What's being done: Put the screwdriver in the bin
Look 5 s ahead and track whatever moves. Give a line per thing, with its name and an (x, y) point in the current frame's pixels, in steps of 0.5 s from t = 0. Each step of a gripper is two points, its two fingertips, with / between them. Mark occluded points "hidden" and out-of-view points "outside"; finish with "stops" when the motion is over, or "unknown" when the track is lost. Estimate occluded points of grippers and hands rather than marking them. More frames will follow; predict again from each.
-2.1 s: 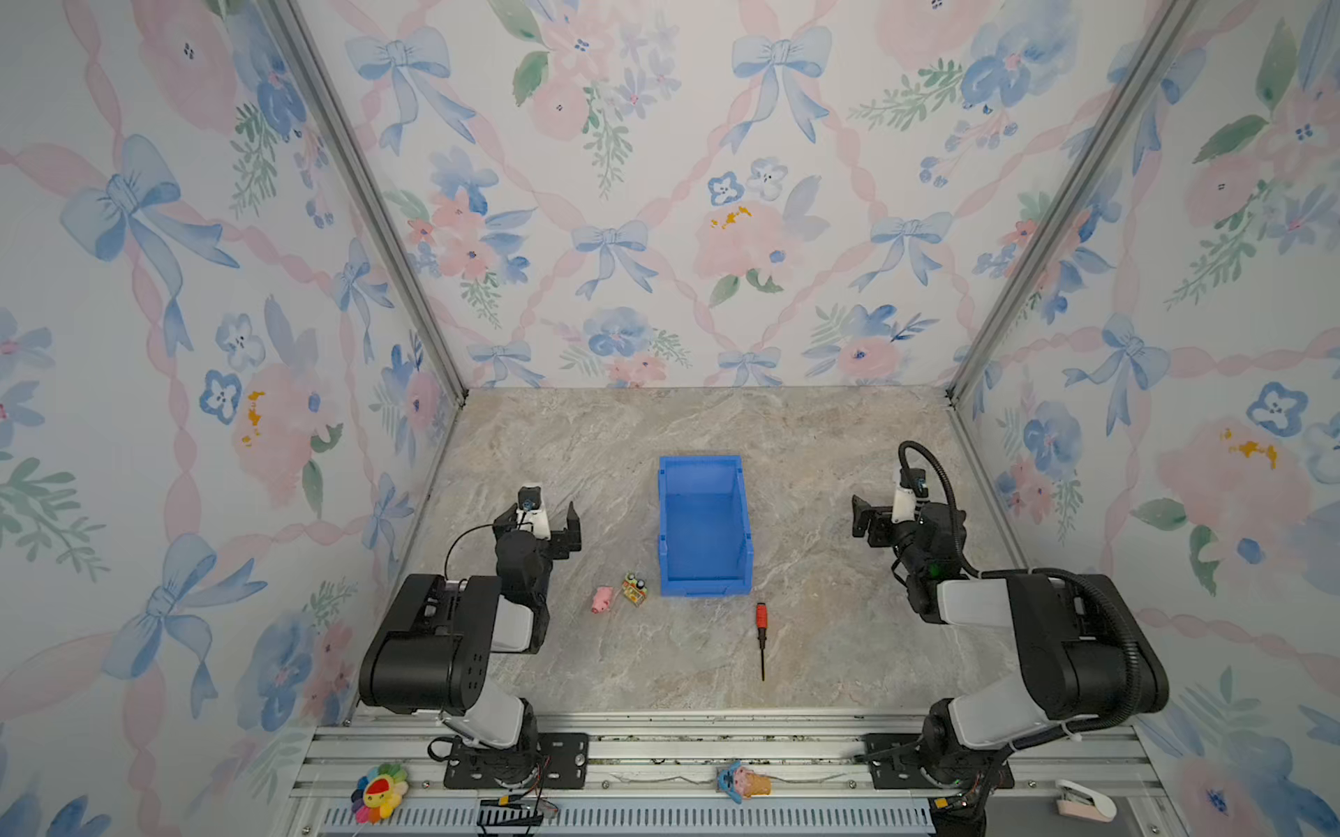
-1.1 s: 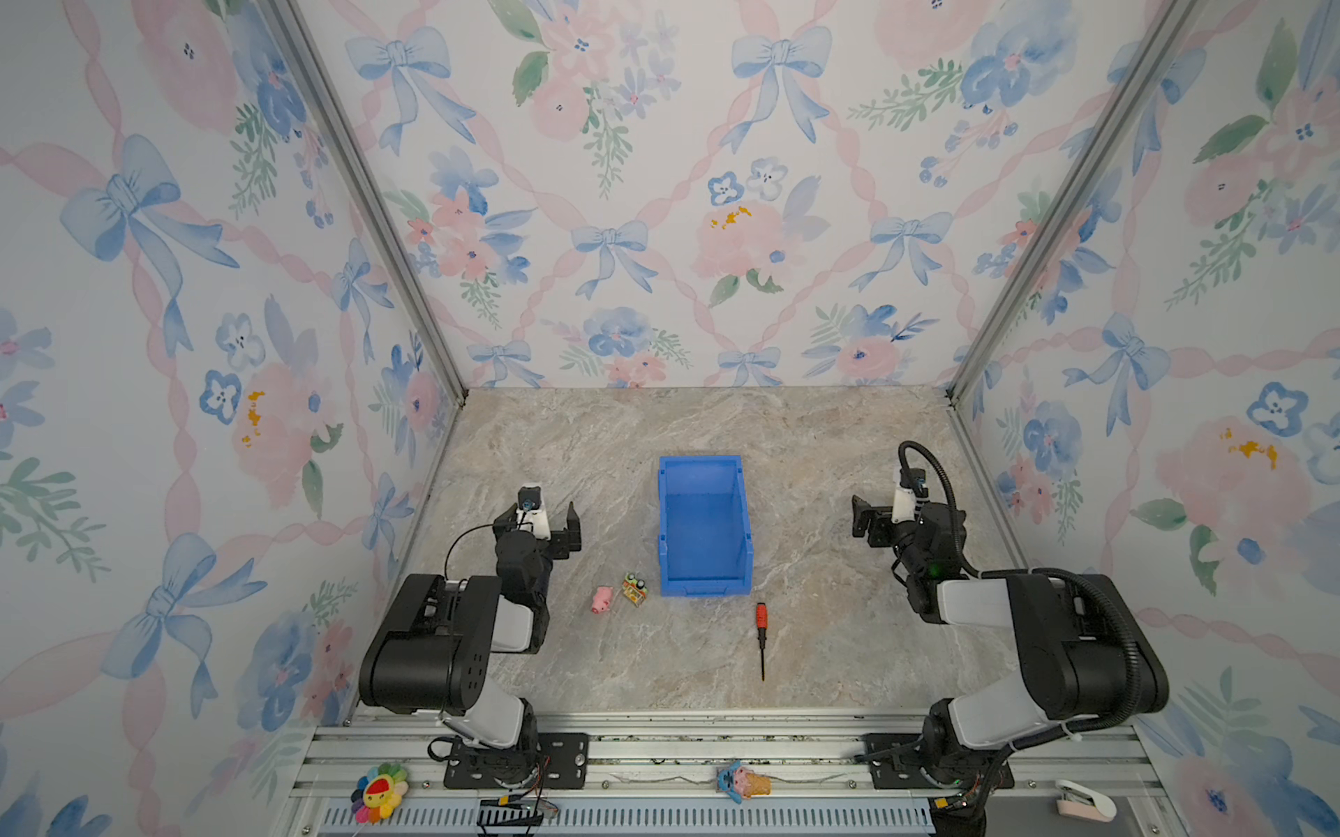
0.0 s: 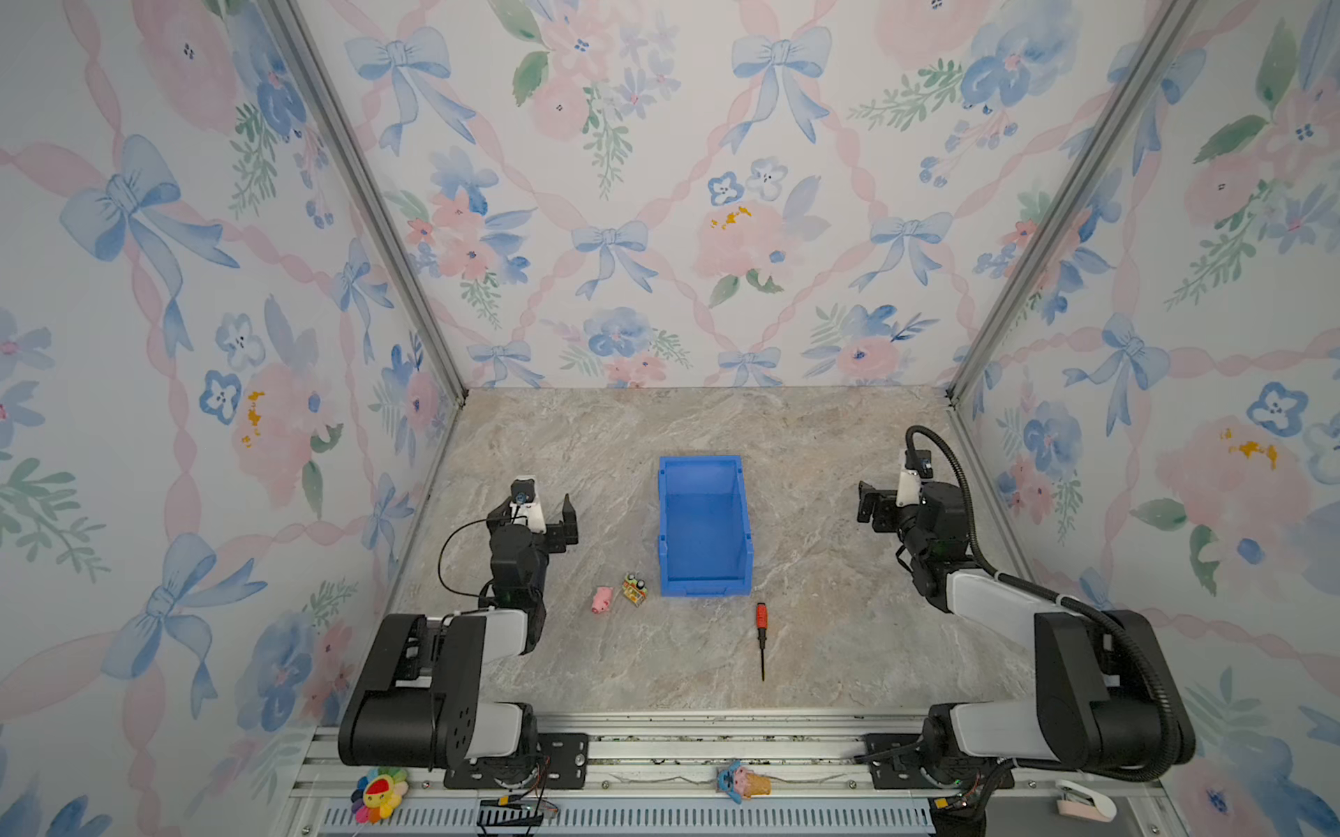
left gripper: (509, 498)/(567, 496) (513, 485)/(569, 481) (544, 515)/(587, 511) (595, 539)/(620, 530) (609, 555)/(629, 544) (616, 565)/(630, 551) stops
right gripper: (861, 483)/(911, 483) (871, 473)/(919, 475) (828, 538)/(860, 528) (800, 588)/(816, 568) (768, 614)/(786, 595) (751, 626)/(774, 616) (748, 625)/(772, 619) (751, 623)/(770, 619) (757, 619)/(771, 617) (755, 613)/(770, 611) (743, 602)/(758, 600)

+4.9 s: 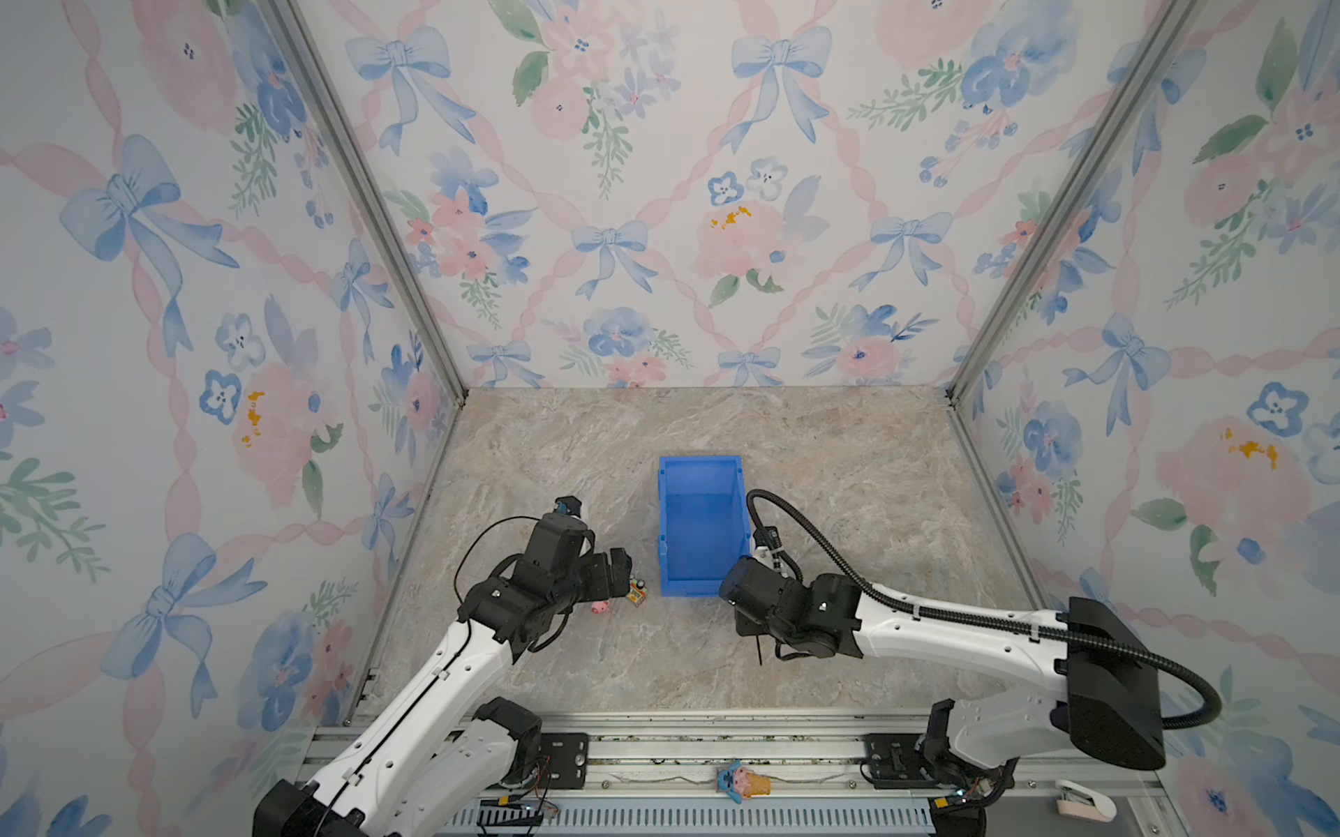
red-handled screwdriver: (756, 624) (722, 586) (701, 531) (691, 525) (691, 527) (693, 534) stops
left gripper: (616, 567)/(628, 552) (616, 567)/(628, 552) (624, 578)/(634, 557) (639, 608)/(659, 572) (646, 621)/(671, 584) (649, 621)/(674, 584) (648, 621)/(673, 583) (646, 618)/(671, 579) (642, 616)/(667, 573) (639, 614)/(663, 570) (632, 600)/(653, 561)
right gripper: (747, 607)/(762, 605) (714, 569)/(729, 567) (693, 517)/(708, 515) (683, 511)/(697, 508) (683, 512)/(698, 510) (687, 519)/(699, 517) (687, 522)/(699, 520) (687, 524)/(699, 522) (684, 524)/(704, 522) (684, 509)/(708, 506) (747, 505)/(768, 494)

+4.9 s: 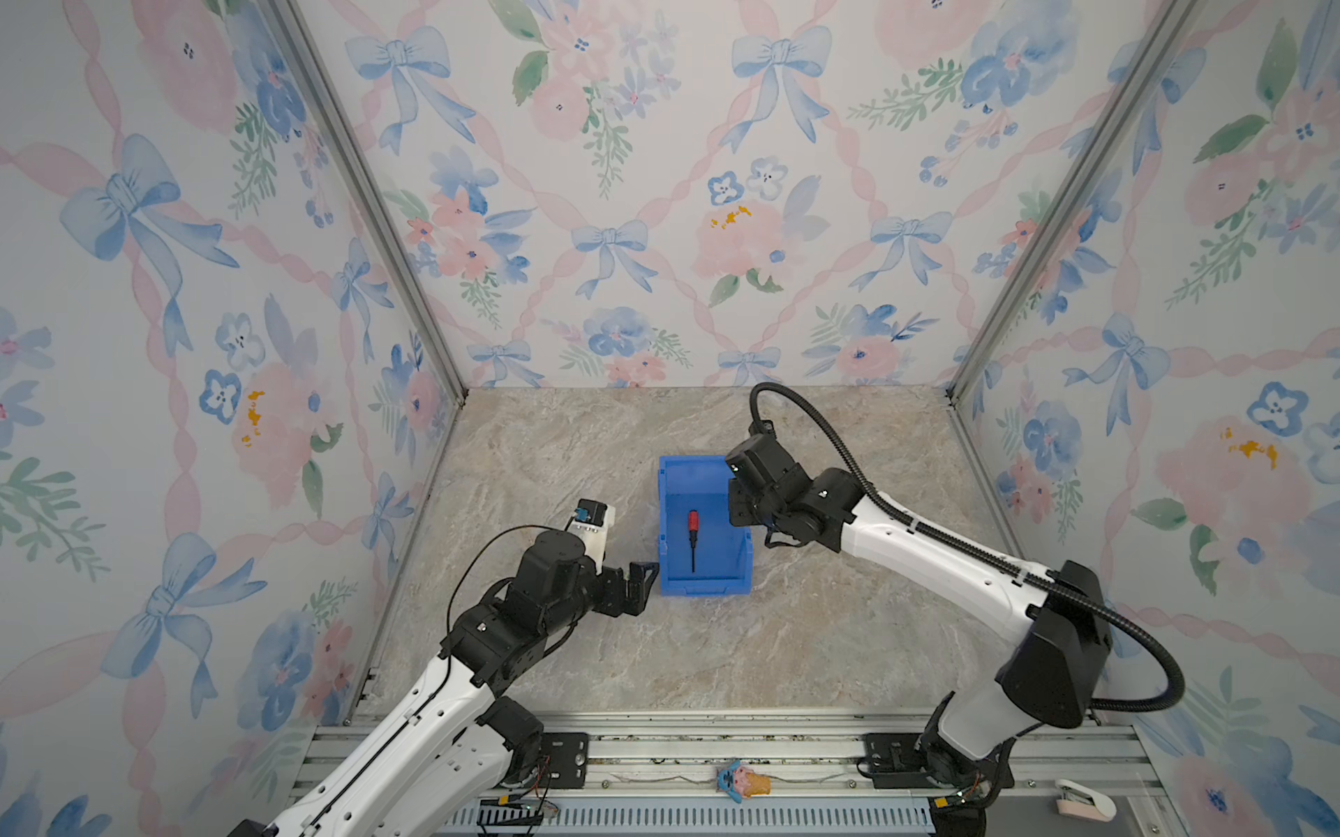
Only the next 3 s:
left gripper: (636, 607)/(660, 565) (613, 570)/(628, 545) (565, 536)/(601, 527) (537, 520)/(588, 518) (525, 506)/(581, 506) stops
right gripper: (729, 504)/(750, 494) (821, 510)/(842, 496) (871, 544)/(898, 525) (879, 543)/(918, 533) (868, 516)/(914, 515) (863, 500)/(911, 501) (863, 496)/(911, 498)

